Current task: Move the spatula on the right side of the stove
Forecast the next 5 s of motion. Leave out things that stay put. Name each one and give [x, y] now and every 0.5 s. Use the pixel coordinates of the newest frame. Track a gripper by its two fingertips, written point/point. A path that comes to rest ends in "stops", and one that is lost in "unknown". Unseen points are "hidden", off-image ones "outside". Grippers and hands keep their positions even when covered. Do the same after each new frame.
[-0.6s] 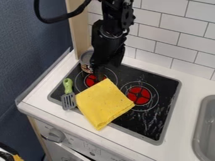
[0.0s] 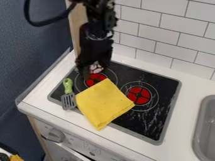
green-handled gray spatula: [69, 95] [69, 95] [69, 95] [69, 95] [69, 95] [71, 94] [80, 93] [102, 92] [134, 107] [150, 123] [156, 128]
black robot gripper: [86, 80]/[106, 68] [77, 84]/[98, 73] [69, 89]/[90, 78] [61, 94]/[82, 83] [61, 93]/[78, 84] [63, 92]/[76, 84] [72, 89]/[84, 82] [94, 85]/[106, 78] [125, 98]/[139, 92] [143, 114]/[156, 108] [148, 120]/[162, 114]

